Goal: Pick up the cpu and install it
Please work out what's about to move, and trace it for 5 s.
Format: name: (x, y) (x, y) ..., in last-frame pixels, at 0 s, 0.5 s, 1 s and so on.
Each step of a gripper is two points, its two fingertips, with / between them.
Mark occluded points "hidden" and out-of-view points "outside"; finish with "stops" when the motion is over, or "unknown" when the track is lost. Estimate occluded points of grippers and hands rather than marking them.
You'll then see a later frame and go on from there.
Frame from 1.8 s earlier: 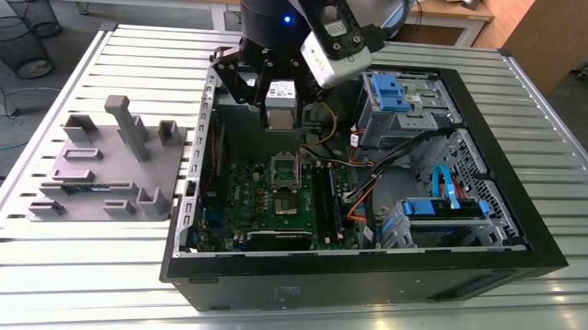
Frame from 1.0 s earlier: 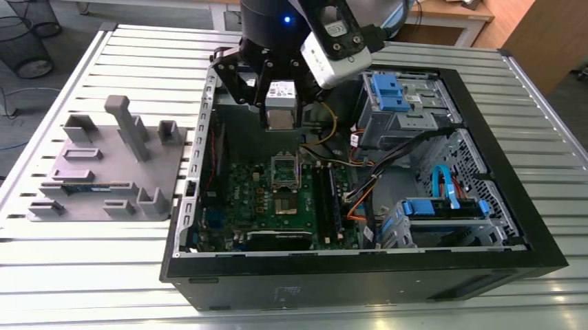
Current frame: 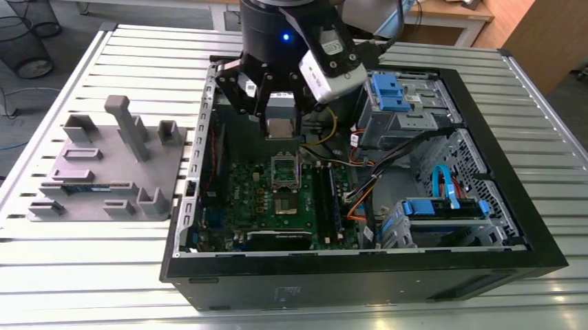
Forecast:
silver square CPU: (279, 128) (280, 133) (282, 134) (283, 135) (284, 135) (284, 137) (283, 138) (283, 140) stops
gripper: (296, 133)/(267, 135) (295, 137)/(267, 139) (298, 139)/(270, 140) (300, 139)/(272, 141) (300, 139)/(272, 141) (300, 141)/(272, 143) (299, 144)/(272, 146) stops

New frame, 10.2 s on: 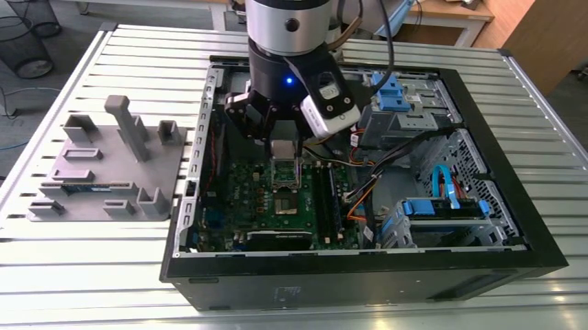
gripper: (298, 153)/(272, 155) (298, 154)/(272, 155) (298, 154)/(272, 156) (298, 156)/(272, 157) (298, 157)/(272, 159) (298, 158)/(272, 160) (297, 159)/(272, 160) (297, 159)/(272, 160) (297, 159)/(272, 160) (297, 162)/(272, 163) (297, 166)/(272, 167)

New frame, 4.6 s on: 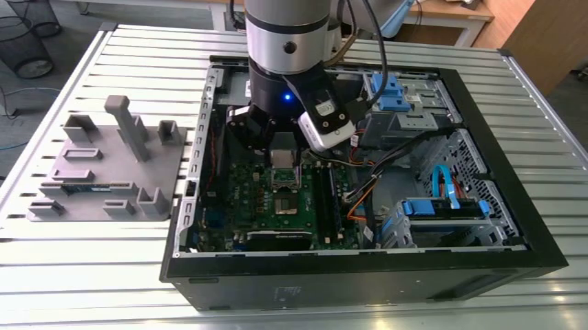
silver square CPU: (282, 159) (282, 161) (282, 163) (282, 165) (282, 167) (282, 169) (283, 172) (284, 175) (285, 178) stops
gripper: (297, 163)/(272, 164) (297, 166)/(272, 167) (297, 168)/(272, 168) (297, 170)/(272, 170) (297, 172)/(272, 171) (299, 174)/(274, 174) (301, 177)/(277, 177) (300, 181)/(276, 180) stops

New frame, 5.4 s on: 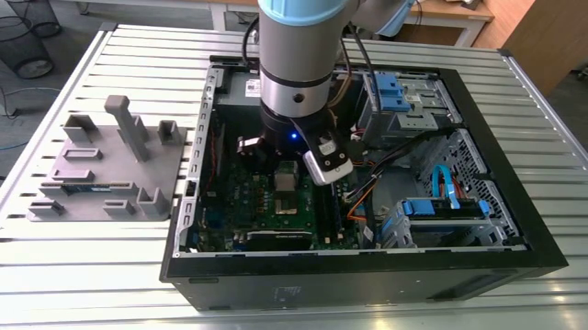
silver square CPU: (285, 182) (285, 186) (285, 190) (285, 195) (285, 196) (286, 197) (286, 199) stops
gripper: (300, 186)/(276, 187) (299, 190)/(276, 191) (299, 195)/(276, 196) (300, 198)/(277, 199) (301, 200)/(278, 201) (301, 201)/(278, 202) (301, 203)/(278, 204) stops

